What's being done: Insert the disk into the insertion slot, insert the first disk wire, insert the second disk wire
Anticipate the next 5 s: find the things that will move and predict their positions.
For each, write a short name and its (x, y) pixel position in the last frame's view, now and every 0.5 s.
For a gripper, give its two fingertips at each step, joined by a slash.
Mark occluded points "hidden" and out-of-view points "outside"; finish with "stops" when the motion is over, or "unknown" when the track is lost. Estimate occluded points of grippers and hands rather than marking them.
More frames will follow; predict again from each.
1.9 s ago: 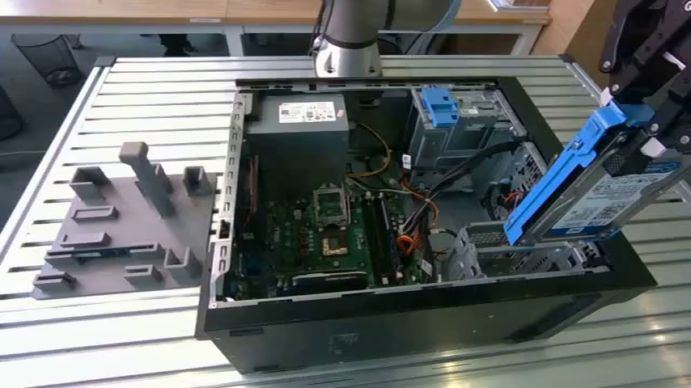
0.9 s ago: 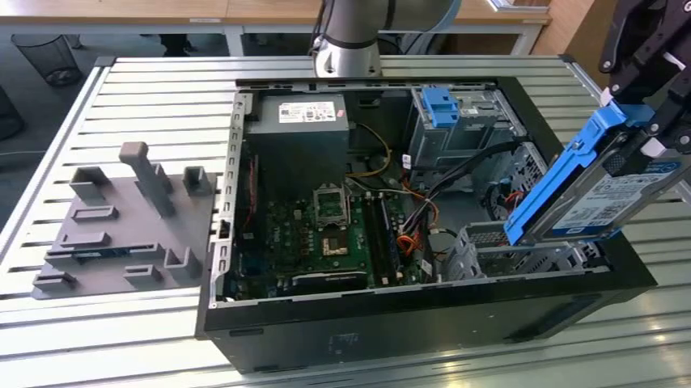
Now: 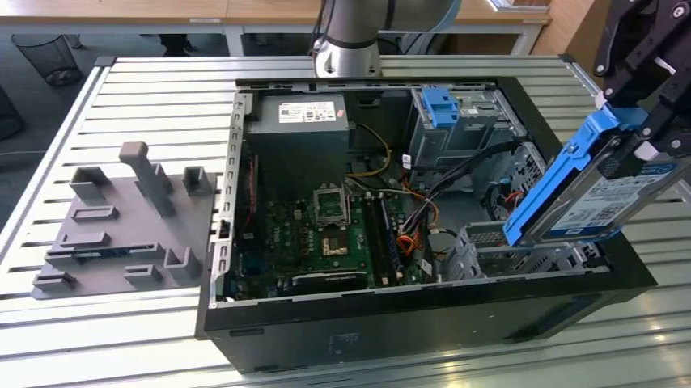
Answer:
hard disk in blue caddy: (604, 178) (593, 179) (584, 181) (577, 182) (573, 183) (569, 183) (565, 184) (561, 184) (559, 185) stops
gripper: (592, 144)/(612, 170) (579, 146)/(598, 172) (570, 147)/(587, 172) (562, 150)/(579, 176) (555, 152)/(572, 177) (552, 151)/(567, 176) (548, 153)/(563, 177) (543, 154)/(558, 178) (541, 154)/(555, 178) stops

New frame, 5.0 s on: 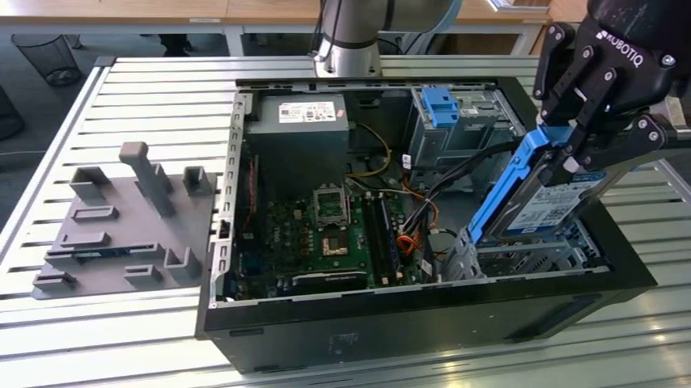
hard disk in blue caddy: (555, 186) (553, 188) (551, 189) (551, 189) (552, 187) (552, 187) (551, 189) (549, 190) (547, 192) (545, 195) (543, 196)
gripper: (537, 156)/(551, 179) (535, 158)/(549, 181) (533, 160)/(547, 183) (533, 160)/(547, 183) (535, 156)/(549, 179) (535, 156)/(548, 179) (534, 157)/(547, 180) (532, 160)/(545, 183) (529, 163)/(542, 186) stops

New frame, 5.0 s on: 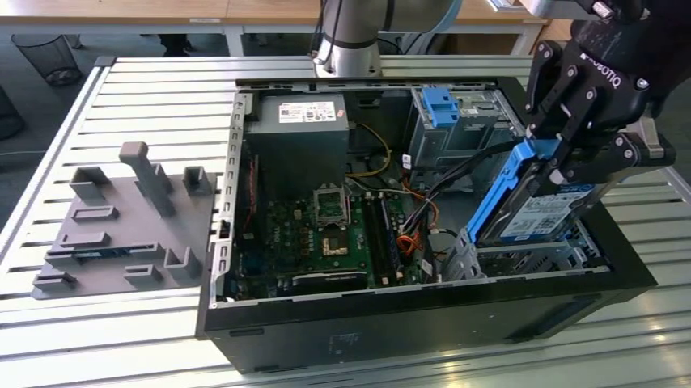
hard disk in blue caddy: (543, 196) (542, 198) (540, 199) (539, 200) (538, 201) (537, 202) (536, 203) (536, 205) (534, 207) (532, 209) (529, 212)
gripper: (526, 167)/(539, 190) (525, 168)/(537, 191) (524, 169)/(536, 192) (523, 170)/(535, 193) (522, 171)/(534, 194) (521, 172)/(533, 195) (521, 173)/(533, 196) (520, 174)/(532, 197) (519, 175)/(531, 198) (517, 178)/(529, 201) (514, 183)/(525, 205)

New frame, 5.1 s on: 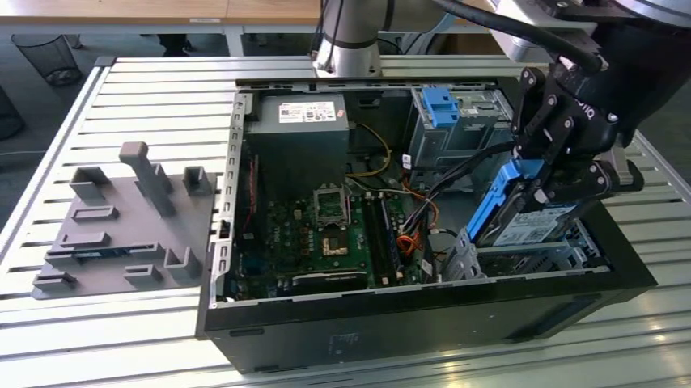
hard disk in blue caddy: (529, 212) (527, 215) (525, 219) (523, 221) (521, 224) (519, 227) (518, 230) (516, 232) (515, 234) stops
gripper: (514, 184)/(525, 206) (511, 187)/(522, 210) (510, 190)/(520, 213) (508, 193)/(518, 215) (506, 196)/(517, 218) (505, 198)/(515, 220) (503, 201)/(513, 223) (502, 203)/(512, 225) (500, 205)/(510, 227) (499, 207)/(508, 229) (497, 209)/(507, 231)

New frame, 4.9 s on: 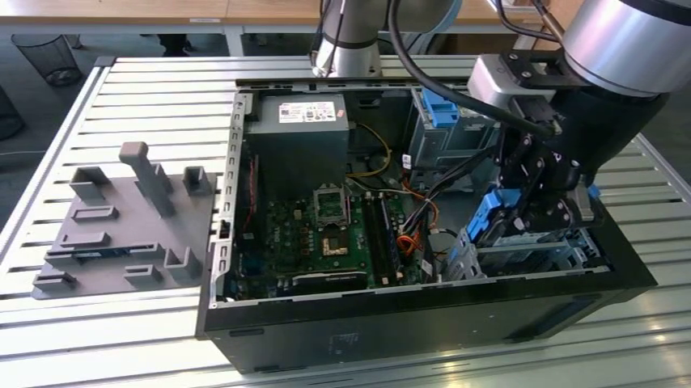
hard disk in blue caddy: (513, 237) (509, 242) (505, 248) (501, 253) (497, 259) stops
gripper: (498, 209)/(507, 231) (496, 211)/(505, 233) (495, 213)/(504, 235) (494, 214)/(503, 236) (492, 212)/(504, 239) (493, 217)/(501, 236) (496, 226)/(497, 228) stops

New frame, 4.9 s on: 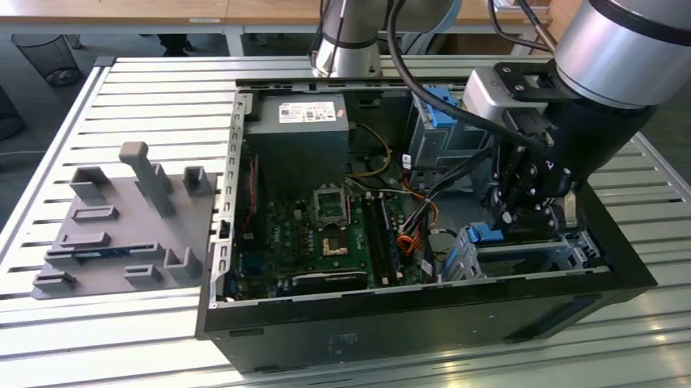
gripper: (498, 224)/(498, 225) (499, 222)/(500, 222) (501, 219)/(501, 220) (502, 219)/(502, 219) (510, 218)/(510, 218) (511, 215)/(511, 215) (513, 210)/(513, 210) (518, 207)/(519, 207) (525, 204)/(525, 204) stops

